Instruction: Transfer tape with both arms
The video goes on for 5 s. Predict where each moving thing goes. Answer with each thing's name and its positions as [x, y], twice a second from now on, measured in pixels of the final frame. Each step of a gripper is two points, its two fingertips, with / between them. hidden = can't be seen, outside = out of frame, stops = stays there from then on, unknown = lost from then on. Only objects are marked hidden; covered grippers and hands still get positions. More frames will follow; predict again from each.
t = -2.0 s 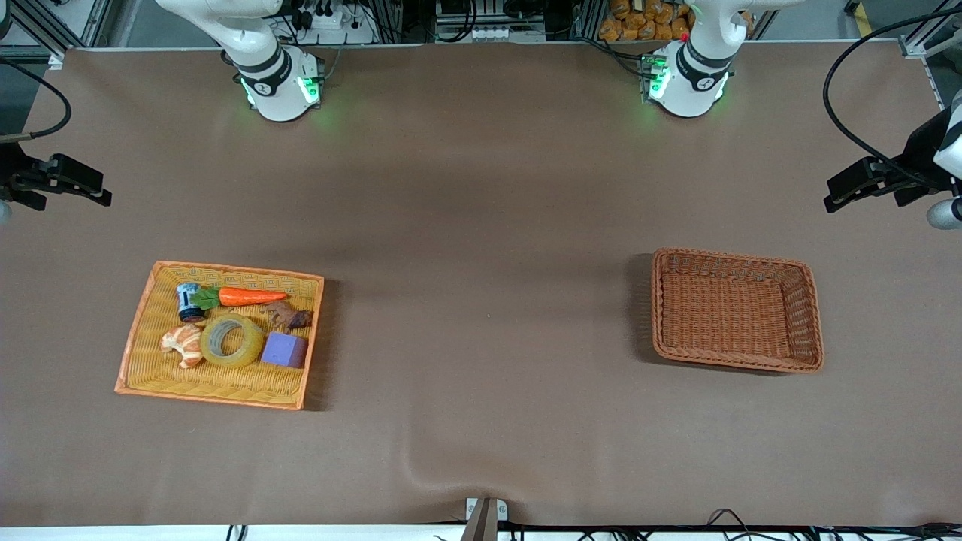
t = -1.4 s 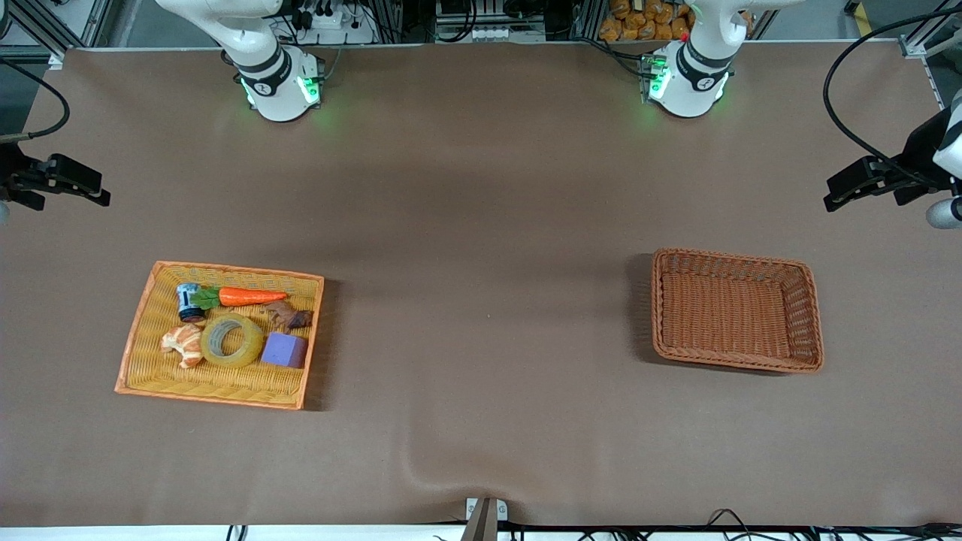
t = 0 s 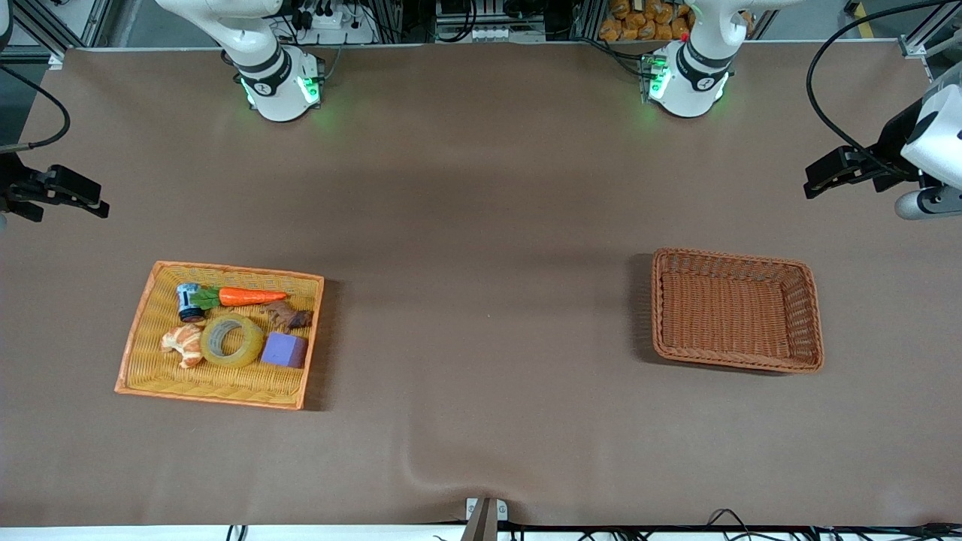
yellow tape roll: [231, 341] [231, 341] [231, 341] [231, 341] [231, 341] [225, 337] [218, 330] [351, 313] [430, 304] [459, 303] [488, 301]
robot's left gripper: [810, 193]/[873, 186] [810, 193]/[873, 186] [810, 193]/[873, 186] [810, 194]/[873, 187] [810, 194]/[873, 187] [808, 196]/[871, 188] [809, 197]/[872, 190] [803, 201]/[865, 195] [799, 200]/[861, 195] [772, 227]/[831, 224] [679, 258]/[734, 261]
robot's right gripper: [44, 216]/[105, 212] [55, 222]/[114, 217] [154, 292]/[204, 284] [203, 335]/[245, 322] [229, 344]/[263, 331] [239, 336]/[248, 333] [218, 323]/[229, 319] [364, 303]/[375, 302] [493, 292]/[503, 292] [497, 301]/[523, 306] [358, 320]/[406, 326]

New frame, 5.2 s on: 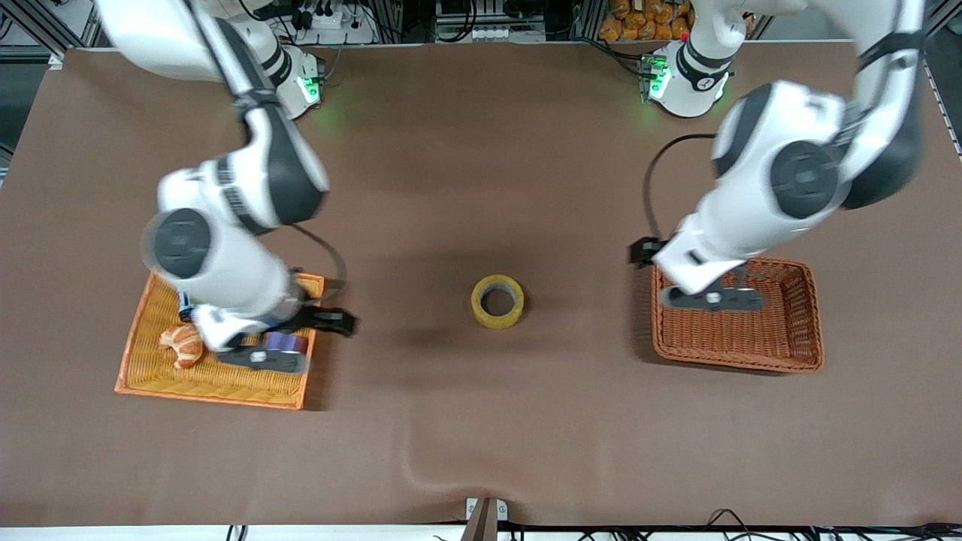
yellow tape roll: [498, 301] [498, 301] [498, 301] [498, 301] [498, 301] [498, 301] [509, 311] [568, 320] [678, 309] [733, 304] [738, 308]
robot's left gripper: [641, 264]/[694, 266] [541, 278]/[587, 277] [515, 288]/[558, 287] [506, 298]/[547, 298] [504, 302]/[544, 303] [499, 297]/[536, 299] [512, 303]/[522, 303] [582, 319]/[593, 317] [718, 310]/[729, 311] [761, 306]/[770, 308] [746, 320]/[774, 331]
robot's right gripper: [300, 326]/[349, 331] [138, 276]/[191, 272] [62, 228]/[120, 226] [39, 225]/[99, 224] stops

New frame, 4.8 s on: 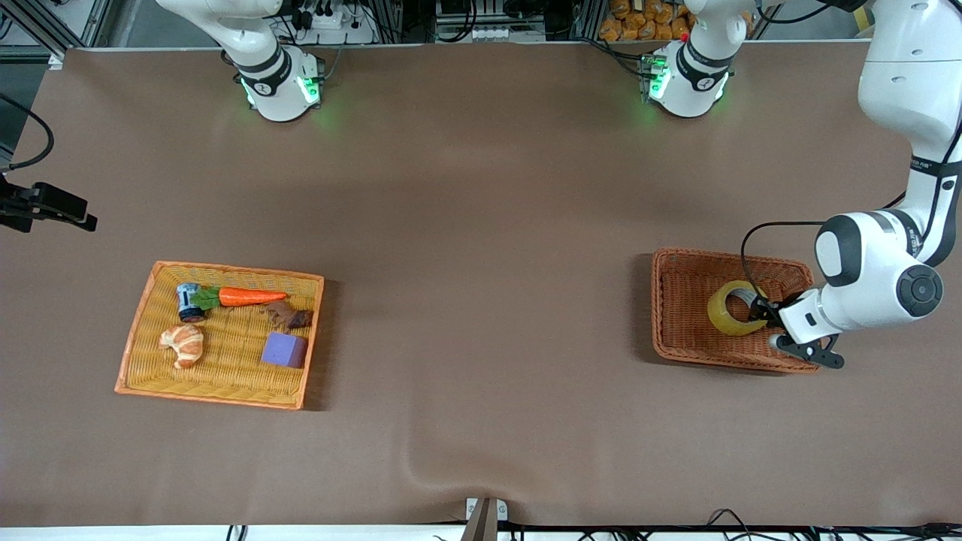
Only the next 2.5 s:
robot's left gripper: [753, 316]/[768, 322] [737, 312]/[784, 320] [777, 267]/[836, 267] [802, 223]/[865, 219] [809, 211]/[872, 204] [810, 210]/[873, 203]

